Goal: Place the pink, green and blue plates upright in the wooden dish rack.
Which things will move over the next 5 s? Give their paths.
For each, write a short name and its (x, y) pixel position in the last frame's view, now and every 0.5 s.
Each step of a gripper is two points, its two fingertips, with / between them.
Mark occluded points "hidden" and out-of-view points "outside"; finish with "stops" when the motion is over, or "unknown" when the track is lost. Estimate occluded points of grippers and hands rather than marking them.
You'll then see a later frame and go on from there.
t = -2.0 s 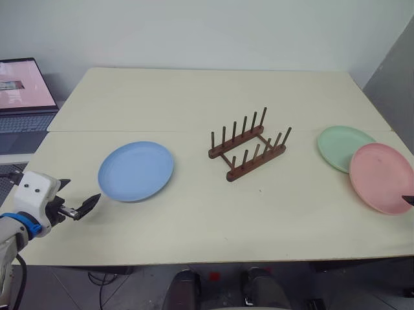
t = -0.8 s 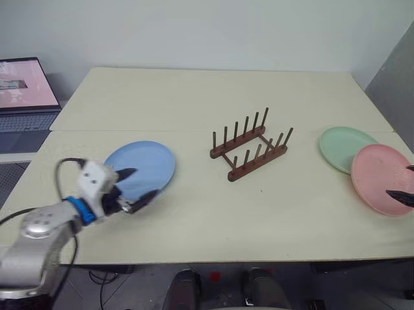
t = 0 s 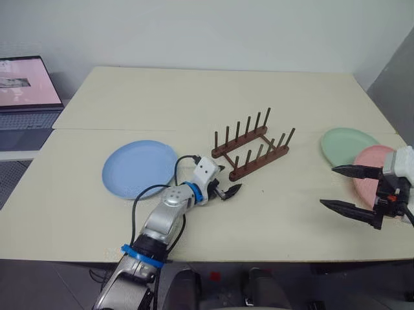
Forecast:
wooden dish rack: (250, 147) (255, 147) (259, 155) (288, 176) (292, 178) (292, 178) (292, 178) (285, 165) (285, 152) stops
left gripper: (226, 167)/(243, 184) (237, 169)/(245, 178) (235, 178)/(241, 187) (253, 190)/(257, 201) (254, 193)/(256, 205) (243, 200)/(244, 212) (256, 209)/(257, 213) (259, 189)/(260, 192) (253, 171)/(254, 174) (254, 185)/(255, 189) (233, 158)/(236, 197)
right gripper: (320, 200)/(331, 169) (314, 204)/(327, 174) (324, 225)/(336, 196) (327, 242)/(342, 211) (327, 238)/(340, 212) (328, 224)/(337, 207) (323, 216)/(323, 212) (308, 192)/(310, 189) (305, 180)/(308, 177) (307, 181)/(309, 179) (344, 187)/(375, 169)

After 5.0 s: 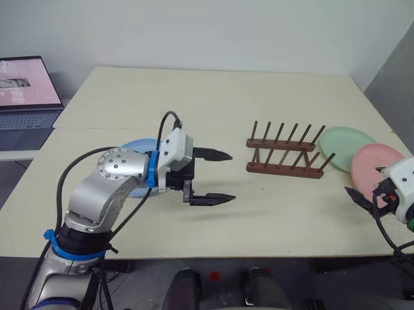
pink plate: (384, 179) (384, 179) (397, 173) (347, 97) (333, 110) (332, 119) (330, 136) (325, 134) stops
green plate: (351, 151) (351, 151) (357, 148) (351, 151) (351, 151) (351, 151) (354, 152) (346, 149) (350, 150) (355, 150) (398, 23)
left gripper: (233, 158)/(236, 197) (243, 161)/(243, 203) (246, 160)/(245, 202) (245, 155)/(245, 197) (245, 153)/(247, 194) (254, 145)/(257, 187) (257, 139)/(262, 182) (272, 158)/(272, 203) (275, 156)/(275, 201) (274, 154)/(274, 199) (241, 142)/(247, 181)
right gripper: (344, 187)/(375, 169) (345, 183)/(356, 178) (367, 176)/(369, 171) (336, 107)/(353, 105) (337, 103)/(343, 102) (337, 106)/(343, 105) (358, 96)/(371, 95) (346, 180)/(365, 156) (341, 173)/(352, 158) (342, 167)/(345, 162) (373, 56)/(389, 50)

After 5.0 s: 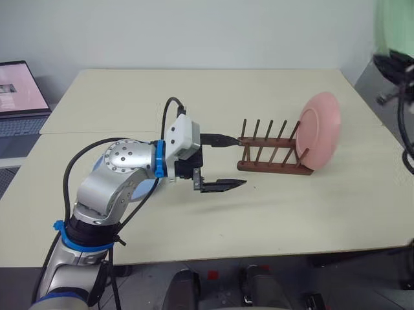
green plate: (398, 23) (339, 74) (302, 109) (297, 122) (294, 130) stops
blue plate: (137, 170) (137, 170) (137, 170) (137, 170) (137, 170) (139, 168) (141, 166) (158, 158) (201, 104) (204, 99) (219, 76)
left gripper: (241, 142)/(247, 181) (237, 142)/(243, 181) (236, 144)/(243, 182) (235, 142)/(242, 180) (213, 140)/(224, 171) (174, 153)/(179, 172) (135, 165)/(134, 174) (127, 159)/(128, 165) (168, 104)/(168, 110) (170, 101)/(171, 107) (171, 104)/(179, 120)
right gripper: (373, 56)/(389, 50) (329, 90)/(342, 87) (301, 111)/(312, 111) (299, 114)/(312, 110) (304, 112)/(328, 92) (283, 138)/(295, 109) (262, 165)/(262, 126) (257, 172)/(253, 129) (219, 155)/(217, 119) (214, 128)/(216, 125) (221, 107)/(229, 102)

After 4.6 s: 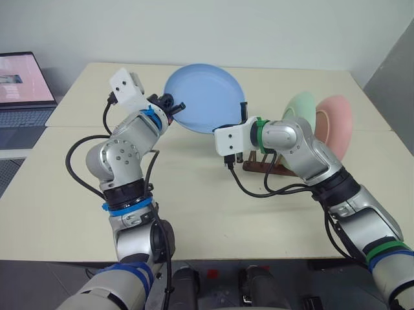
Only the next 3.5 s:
blue plate: (204, 99) (222, 70) (238, 51) (249, 75) (260, 98) (264, 122) (264, 128) (263, 128)
left gripper: (169, 97)/(170, 104) (171, 105)/(182, 124) (176, 114)/(193, 143) (190, 122)/(202, 154) (204, 129)/(211, 165) (209, 131)/(215, 168) (189, 137)/(198, 171) (161, 148)/(172, 178)
right gripper: (213, 130)/(215, 127) (224, 101)/(233, 96) (234, 80)/(249, 74) (244, 90)/(256, 86) (255, 101)/(264, 99) (265, 93)/(281, 89) (302, 103)/(326, 85) (345, 144)/(364, 110)

